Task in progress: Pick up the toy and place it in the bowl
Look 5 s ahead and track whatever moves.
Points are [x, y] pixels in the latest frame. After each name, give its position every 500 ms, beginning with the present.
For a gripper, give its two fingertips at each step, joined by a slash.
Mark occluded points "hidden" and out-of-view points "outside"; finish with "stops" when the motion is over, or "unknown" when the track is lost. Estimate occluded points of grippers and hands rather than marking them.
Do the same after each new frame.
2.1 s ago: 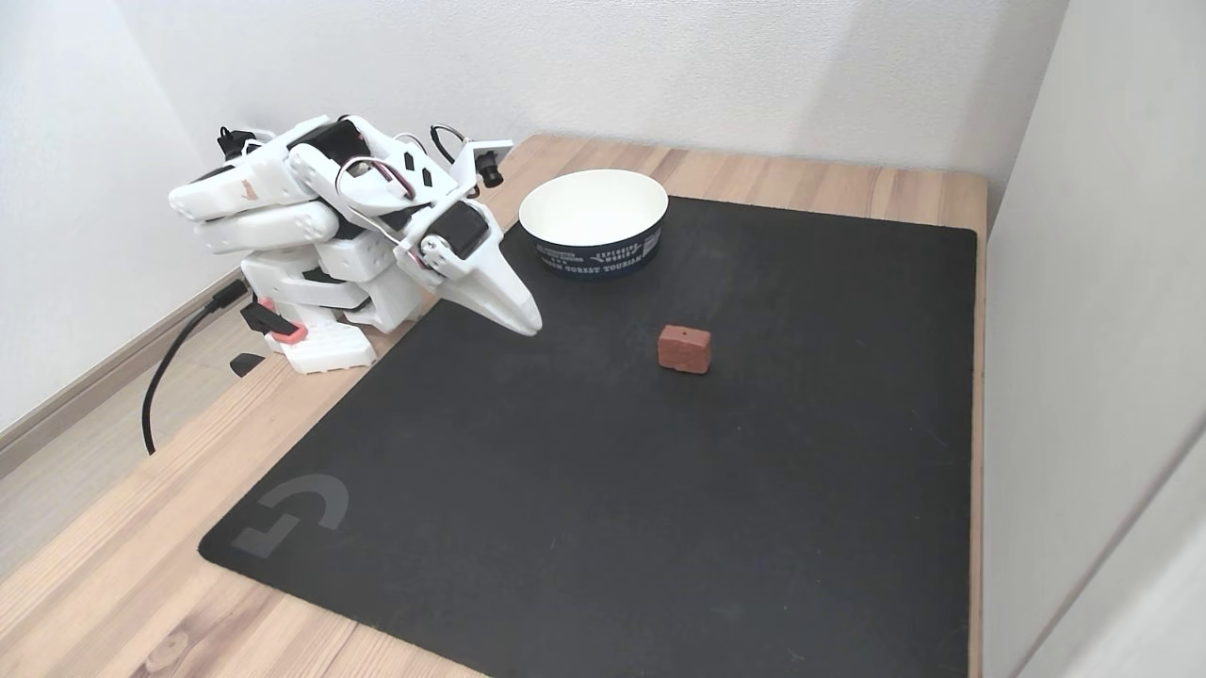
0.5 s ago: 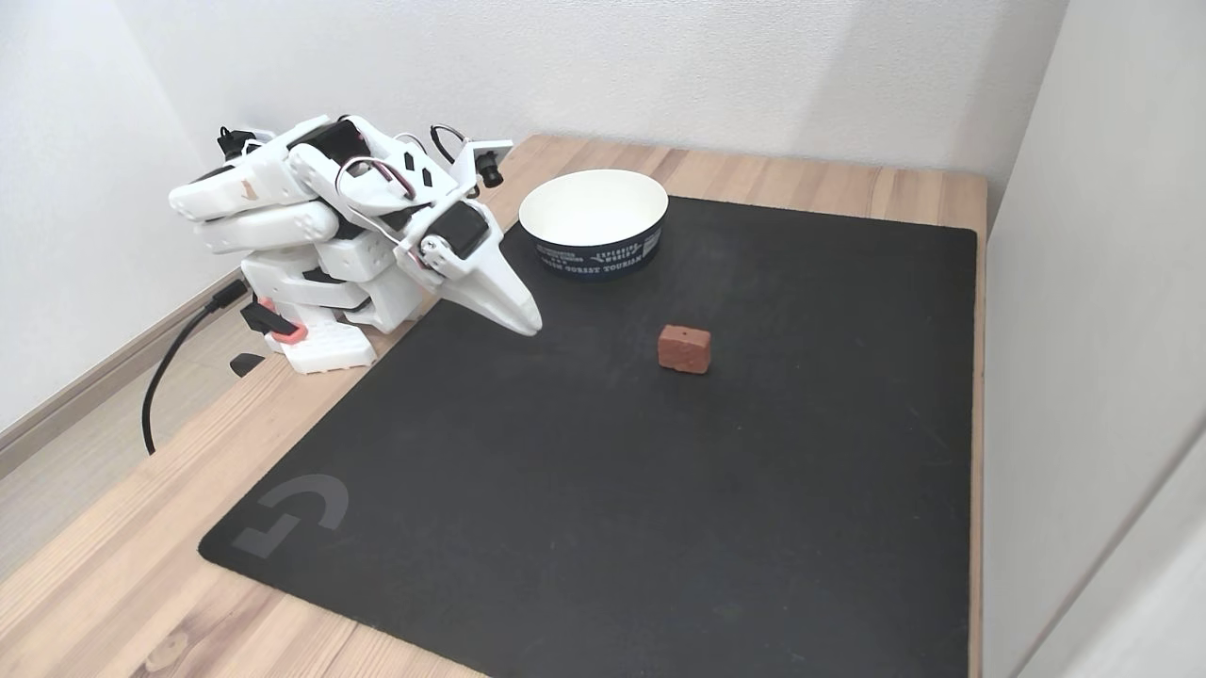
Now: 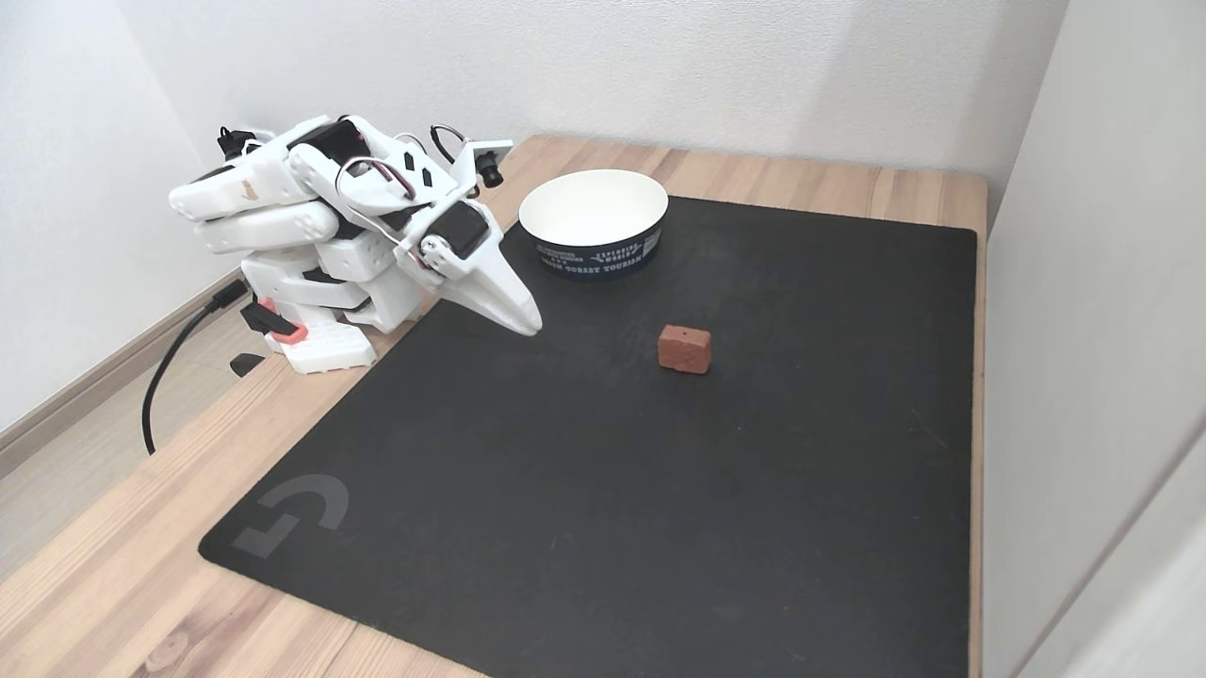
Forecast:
gripper: [535, 333]/[536, 332] [535, 333]/[536, 332] [535, 333]/[536, 332] [534, 317]/[535, 317] [596, 258]/[597, 258] [642, 262]/[643, 261] [664, 302]/[664, 302] [680, 311]/[680, 311] stops

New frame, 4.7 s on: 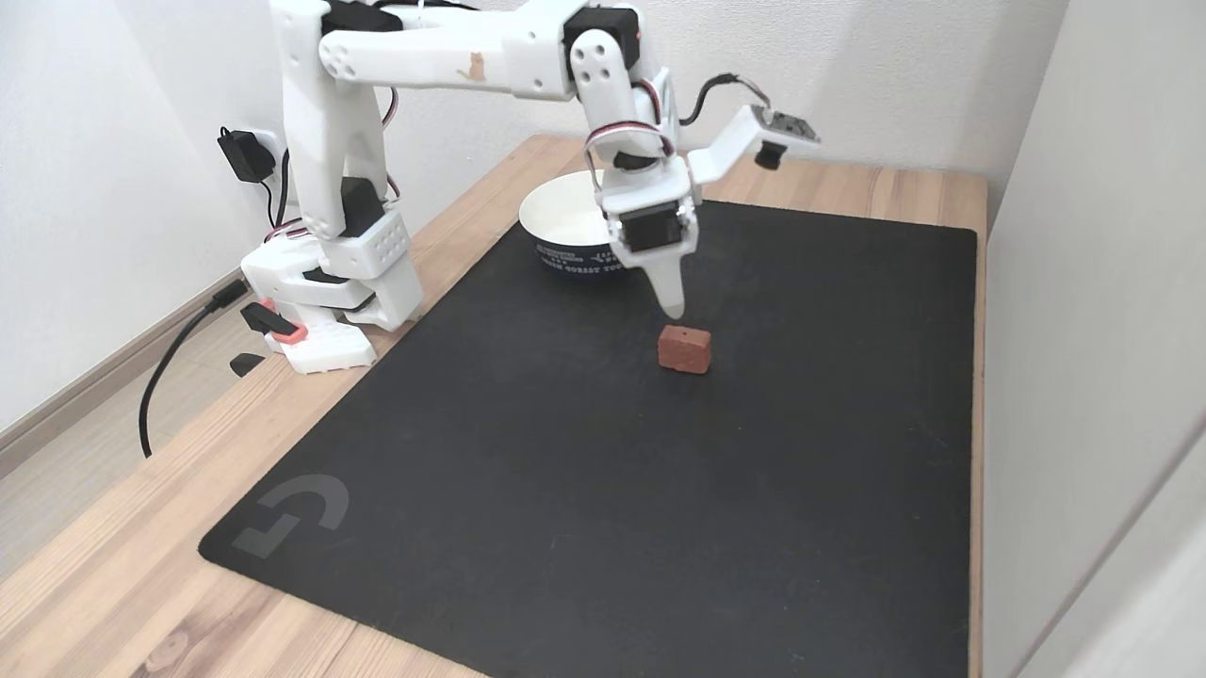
reddish-brown toy block: [684, 348] [684, 348] [684, 348] [684, 348] [684, 348] [684, 348] [684, 348] [684, 348] [684, 348] [684, 348] [694, 287]
gripper: [675, 312]/[675, 313] [678, 318]/[678, 318] [677, 324]/[676, 324] [687, 319]/[670, 349] [683, 328]/[668, 357] [698, 340]/[685, 370] [699, 366]/[687, 396] [693, 367]/[681, 396] [683, 367]/[670, 395] [679, 366]/[677, 371] [695, 316]/[693, 321]

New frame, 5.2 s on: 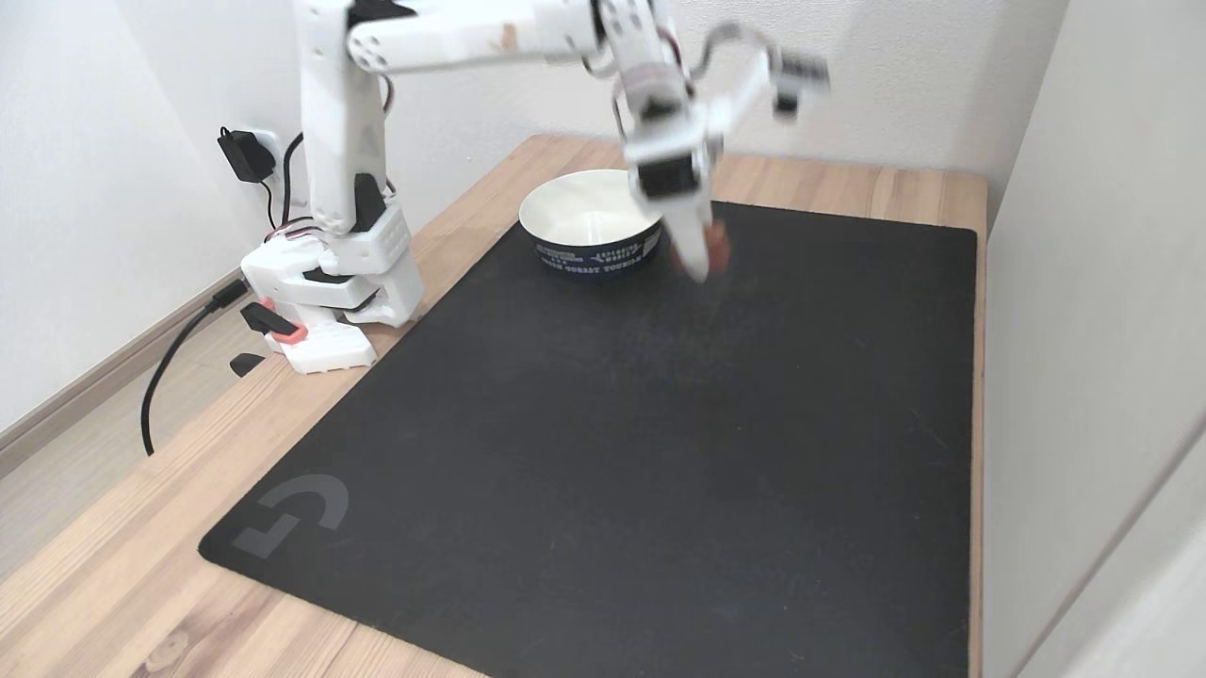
reddish-brown toy block: [701, 247] [673, 145] [584, 154] [571, 211] hidden hidden hidden hidden hidden hidden hidden
gripper: [707, 261]/[707, 266] [684, 150]/[685, 154] [594, 163]/[595, 166] [567, 195]/[567, 199] [571, 198]/[573, 214] [637, 179]/[638, 179] [607, 235]/[607, 235] [567, 308]/[568, 308] [539, 333]/[540, 333] [539, 333]/[540, 333] unknown

